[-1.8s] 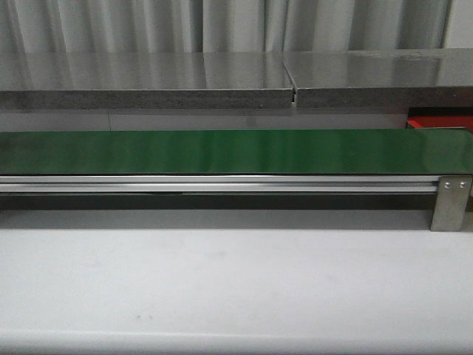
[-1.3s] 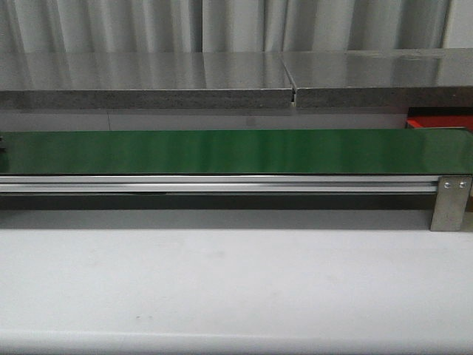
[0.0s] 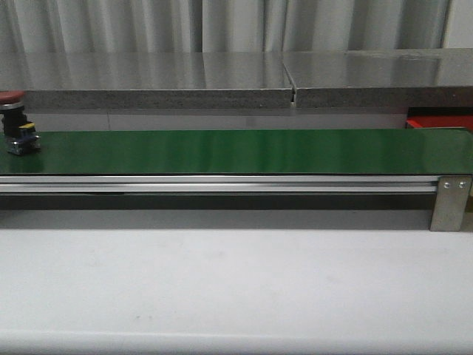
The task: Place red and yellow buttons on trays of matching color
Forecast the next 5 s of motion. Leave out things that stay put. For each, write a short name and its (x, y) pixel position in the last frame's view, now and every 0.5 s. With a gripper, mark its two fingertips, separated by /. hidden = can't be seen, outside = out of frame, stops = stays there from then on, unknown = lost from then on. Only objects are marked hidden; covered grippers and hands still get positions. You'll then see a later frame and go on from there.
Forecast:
red push button: (16, 124) (32, 123) (47, 123) (62, 123) (76, 123) (89, 123) (103, 123) (118, 123) (134, 123) (150, 123) (165, 123)
yellow push button: hidden hidden hidden hidden hidden hidden hidden hidden (0, 126) (8, 124) (22, 124)

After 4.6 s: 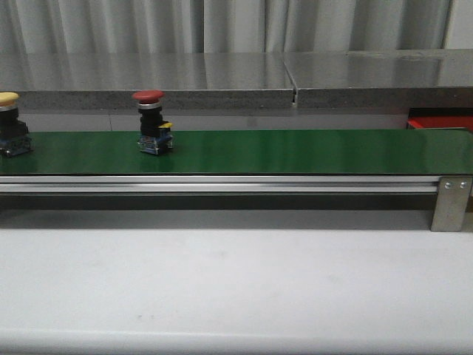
red push button: (153, 123) (169, 123) (185, 122) (200, 122) (214, 122) (228, 122) (242, 122) (257, 122) (271, 122) (308, 97) (349, 59)
yellow push button: (10, 124) (24, 124) (40, 124) (55, 124) (68, 124) (82, 124) (96, 124) (110, 124) (125, 124) (142, 124) (158, 124)
robot's right gripper: outside outside outside (354, 19)/(387, 21) (255, 62)/(284, 61) (259, 78)/(287, 72) (264, 79)/(291, 72) (270, 104)/(293, 92) (260, 106)/(283, 94) (280, 111)/(294, 105) outside

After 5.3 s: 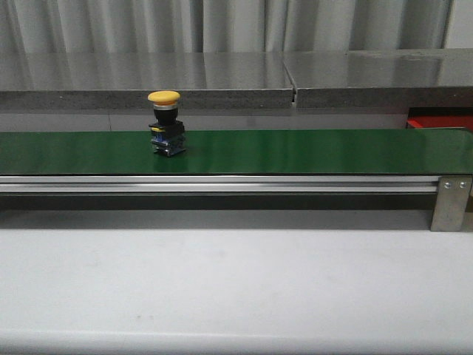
yellow push button: (167, 124) (182, 123) (198, 123) (213, 123) (228, 123) (244, 123) (257, 123) (272, 123) (289, 123) (305, 123) (320, 123)
robot's right gripper: outside outside outside outside outside outside outside (461, 10)/outside (380, 83)/(403, 75) (339, 108)/(362, 99) (320, 107)/(343, 98)

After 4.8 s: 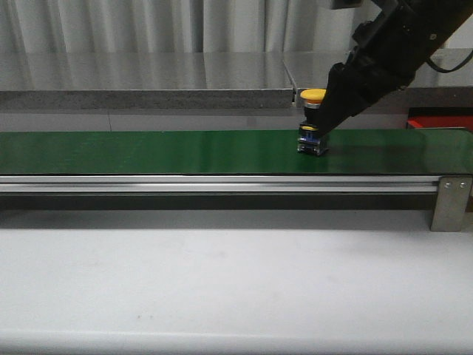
yellow push button: (314, 123) (330, 123) (344, 98) hidden hidden hidden hidden hidden hidden hidden hidden
robot's right gripper: (324, 116)/(347, 108) (317, 110)/(340, 101) (325, 98)/(341, 93) outside outside outside outside outside outside outside outside

